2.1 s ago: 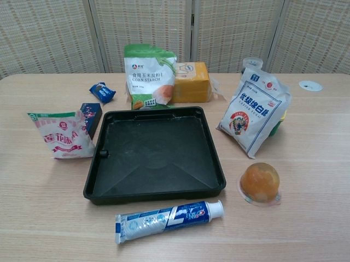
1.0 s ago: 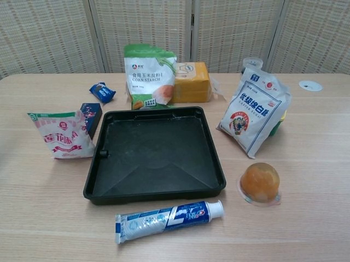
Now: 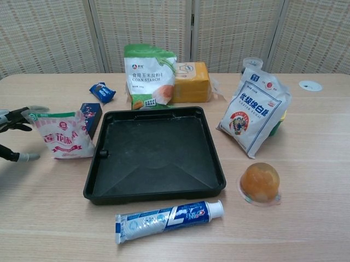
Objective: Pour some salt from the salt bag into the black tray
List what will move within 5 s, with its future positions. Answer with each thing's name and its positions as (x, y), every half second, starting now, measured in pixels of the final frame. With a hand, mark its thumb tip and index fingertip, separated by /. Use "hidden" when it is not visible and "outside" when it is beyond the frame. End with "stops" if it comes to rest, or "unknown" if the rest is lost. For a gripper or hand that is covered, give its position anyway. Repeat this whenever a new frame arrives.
pink and white salt bag: (65, 136) (65, 136) (63, 138) (63, 136) (63, 140) (64, 140) (56, 140) (47, 129) (47, 115) (79, 116) (90, 112)
left robot hand: (39, 156)/(48, 109) (62, 159)/(70, 111) (70, 158)/(76, 117) (72, 153)/(69, 121) (75, 154)/(74, 122) (77, 153)/(75, 125) (69, 148)/(67, 124) (60, 137)/(61, 114) (58, 124)/(65, 103) (82, 124)/(94, 110) (92, 119)/(106, 109)

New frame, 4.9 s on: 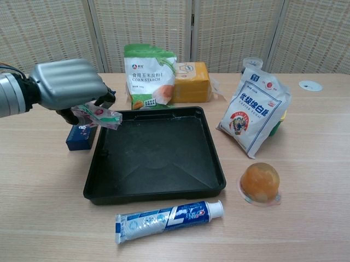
pink and white salt bag: (89, 112) (94, 113) (90, 115) (100, 116) (112, 119) (98, 115) (59, 120) (53, 128) (58, 134) (65, 136) (60, 136)
left robot hand: (91, 120)/(105, 109) (95, 116)/(111, 110) (92, 117)/(109, 113) (101, 120)/(116, 113) (116, 129)/(128, 114) (108, 122)/(113, 99) (69, 126)/(74, 103) (62, 133)/(68, 110) (65, 138)/(72, 117) (63, 133)/(86, 105) (55, 126)/(76, 91)

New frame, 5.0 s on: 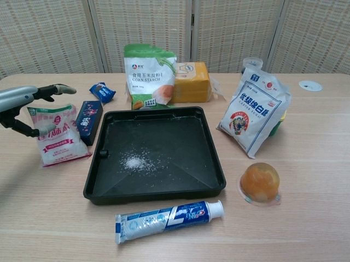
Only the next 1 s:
pink and white salt bag: (60, 136) (66, 138) (67, 138)
left robot hand: (55, 126)/(76, 91) (42, 108)/(59, 73) outside

